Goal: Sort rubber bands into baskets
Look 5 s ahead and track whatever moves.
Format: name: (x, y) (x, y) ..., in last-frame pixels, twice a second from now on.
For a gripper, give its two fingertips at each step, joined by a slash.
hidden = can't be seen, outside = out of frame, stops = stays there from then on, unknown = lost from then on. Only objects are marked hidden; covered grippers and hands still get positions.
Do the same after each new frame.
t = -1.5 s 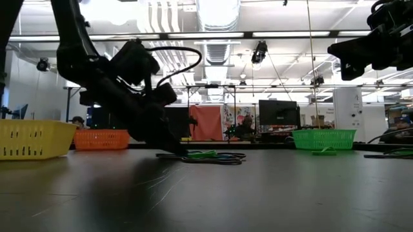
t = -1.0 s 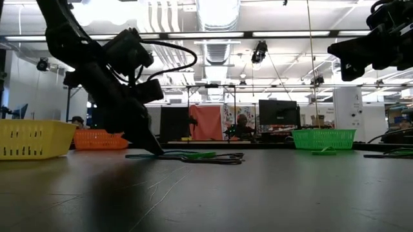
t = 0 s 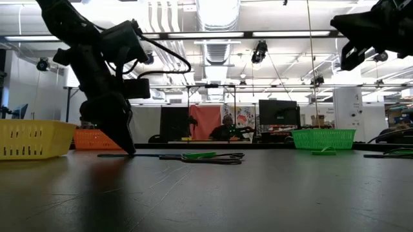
blue rubber band: (139, 155) (139, 155) (138, 155) (144, 152) (143, 128) (67, 105) hidden hidden hidden hidden hidden
left gripper: (131, 155)/(135, 153) (134, 155)/(137, 154) (136, 155)/(140, 154) (143, 150)/(147, 149) (143, 116)/(147, 114) (73, 91)/(77, 90) (29, 102)/(33, 101) (28, 132)/(32, 131) (29, 132)/(33, 130) (30, 127)/(35, 125) outside

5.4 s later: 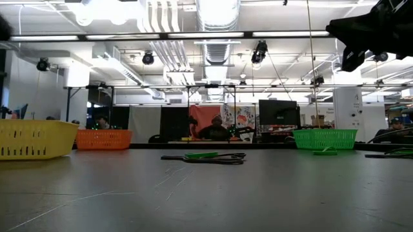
right gripper: (325, 28)/(330, 23) (325, 29)/(330, 23) (325, 29)/(330, 23) (325, 30)/(330, 23) (325, 30)/(330, 23) (325, 30)/(330, 23) (325, 30)/(330, 23) (325, 28)/(330, 23) (324, 32)/(329, 26) (323, 35)/(328, 29) (322, 38)/(327, 32)

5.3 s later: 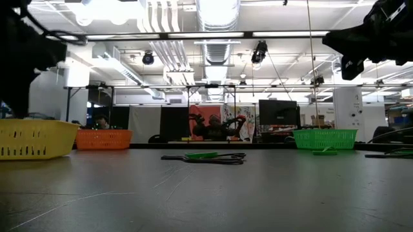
left gripper: (20, 119)/(25, 118) (8, 136)/(21, 136) (18, 110)/(32, 107) (41, 89)/(55, 83) (67, 75)/(80, 69) (78, 53)/(84, 44) (88, 12)/(91, 2) (107, 22)/(105, 3) (112, 26)/(111, 7) (113, 28)/(113, 11) (115, 31)/(116, 15)
right gripper: (321, 41)/(327, 35) (321, 44)/(327, 37) (318, 48)/(327, 38) (316, 39)/(328, 26) (319, 8)/(333, 0) outside outside outside outside outside outside

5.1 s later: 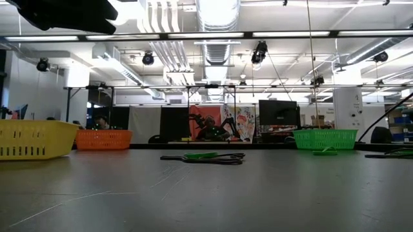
blue rubber band: hidden hidden hidden (327, 174) (278, 171) (245, 169) (244, 169) (246, 170) (247, 170) (234, 170) (142, 101)
left gripper: (115, 32)/(117, 16) (107, 35)/(103, 15) (98, 37)/(90, 14) (77, 43)/(62, 13) (67, 54)/(50, 22) (93, 58)/(77, 27) (132, 55)/(119, 27) (186, 104)/(172, 86) (239, 154)/(226, 144) (238, 171)/(235, 164) (143, 93)/(148, 88)
right gripper: outside outside outside (227, 160)/(236, 164) (192, 155)/(200, 159) (180, 144)/(189, 146) (199, 132)/(212, 130) (234, 115)/(253, 114) (269, 99)/(294, 98) (283, 86)/(310, 86) (284, 81)/(309, 80)

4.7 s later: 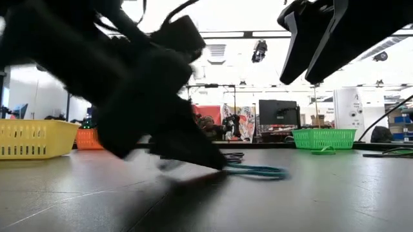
blue rubber band: (225, 169) (87, 55) (26, 68) hidden hidden hidden hidden hidden hidden hidden hidden
left gripper: (223, 169)/(226, 162) (90, 41)/(95, 38) (34, 82)/(39, 80) (20, 128)/(25, 126) (14, 143)/(22, 141) (17, 143)/(30, 139) (37, 122)/(48, 115) (79, 71)/(78, 63) (146, 0)/(138, 0) (179, 6)/(170, 0) (181, 12)/(173, 6)
right gripper: (284, 82)/(310, 82) (283, 80)/(308, 79) (279, 80)/(303, 80) (268, 80)/(288, 81) (258, 78)/(276, 79) (256, 78)/(273, 79) (257, 75)/(274, 75) (284, 72)/(300, 71) (396, 86)/(402, 90) outside outside

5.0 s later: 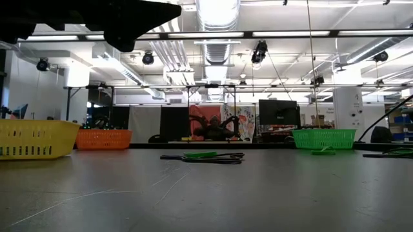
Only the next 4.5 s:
blue rubber band: hidden hidden hidden hidden (304, 126) (248, 117) (233, 128) (215, 149) (211, 153) (211, 153)
black rubber band: hidden hidden hidden hidden (346, 165) (286, 178) (305, 182) stops
left gripper: (181, 12)/(173, 6) (182, 10)/(173, 5) (166, 9)/(156, 4) (149, 9)/(139, 3) (135, 11)/(123, 5) (132, 24)/(116, 14) (149, 48)/(136, 24) (173, 74)/(172, 60) (183, 97)/(187, 89) (200, 129)/(203, 119)
right gripper: outside outside outside outside (288, 99)/(296, 103) (242, 96)/(247, 98) (235, 113)/(240, 115) (217, 136)/(223, 137) (221, 111)/(227, 114) (239, 69)/(240, 77)

